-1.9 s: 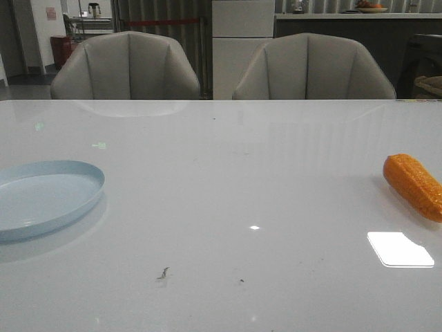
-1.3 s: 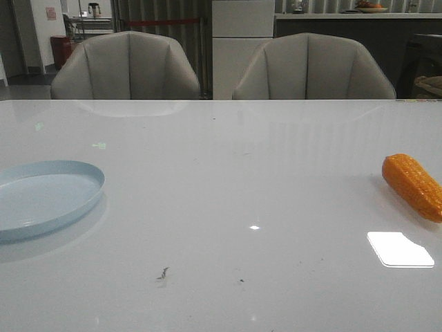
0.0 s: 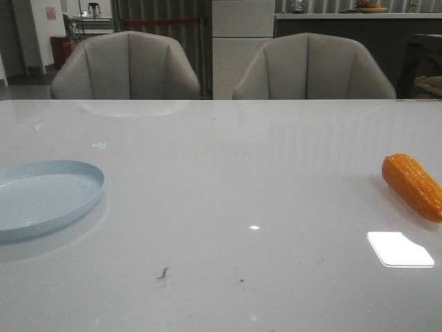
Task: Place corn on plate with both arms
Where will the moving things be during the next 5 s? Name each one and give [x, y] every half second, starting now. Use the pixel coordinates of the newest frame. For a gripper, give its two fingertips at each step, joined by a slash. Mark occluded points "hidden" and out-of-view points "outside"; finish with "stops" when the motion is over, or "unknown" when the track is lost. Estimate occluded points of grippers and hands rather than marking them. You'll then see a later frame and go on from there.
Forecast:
light blue plate: [29, 199] [29, 199] [29, 199] [29, 199] [29, 199] [29, 199] [51, 179] [116, 117] [195, 131] [237, 184] [236, 202]
robot's left gripper: outside outside outside outside outside outside outside [46, 111]/[54, 107] [155, 119]/[162, 114] [168, 196]/[182, 193] [160, 111]/[183, 106]

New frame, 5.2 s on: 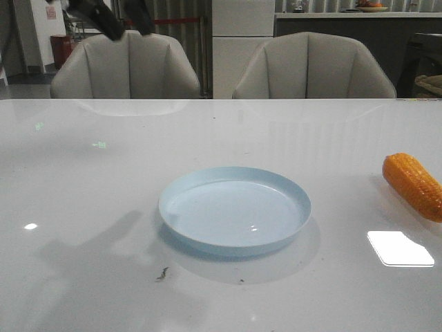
orange corn cob: [416, 187] [416, 187] [416, 187] [416, 187] [416, 187] [420, 187] [356, 145] [252, 143] [236, 196] [227, 192] [227, 192]
robot's left gripper: [126, 34]/[149, 29] outside outside outside stops
robot's right gripper: outside outside outside [425, 78]/outside [394, 167]/[431, 171] [390, 188]/[425, 191] [327, 144]/[358, 145] [208, 150]/[239, 147] [202, 202]/[235, 195] [197, 100]/[231, 98] outside

